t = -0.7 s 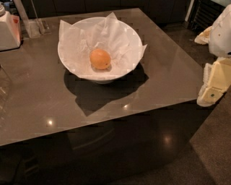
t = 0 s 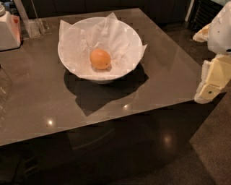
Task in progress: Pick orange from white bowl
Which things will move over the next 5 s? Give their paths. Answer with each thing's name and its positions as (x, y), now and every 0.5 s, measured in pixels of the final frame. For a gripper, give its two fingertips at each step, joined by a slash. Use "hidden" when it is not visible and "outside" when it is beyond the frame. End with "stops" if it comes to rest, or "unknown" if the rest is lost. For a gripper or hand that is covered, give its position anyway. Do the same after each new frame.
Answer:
robot gripper: (200, 100)/(195, 38) (173, 82)/(164, 29) (156, 74)/(148, 25) (145, 70)/(139, 23) (135, 66)/(130, 22) (126, 64)/(122, 27) (118, 61)/(114, 31) (113, 57)/(111, 40) (108, 60)/(104, 43) (103, 64)/(99, 46) (101, 66)/(96, 48)

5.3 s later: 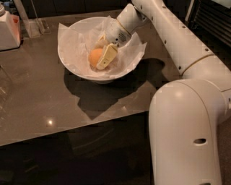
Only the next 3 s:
orange: (99, 59) (101, 62) (99, 60) (100, 57) (102, 51) (109, 45) (117, 44)
robot gripper: (99, 68)/(94, 50) (99, 68)/(93, 50) (97, 67)/(93, 51) (98, 64)/(94, 49) (101, 59)/(97, 43) (108, 54)/(103, 36) (115, 54)/(110, 33)

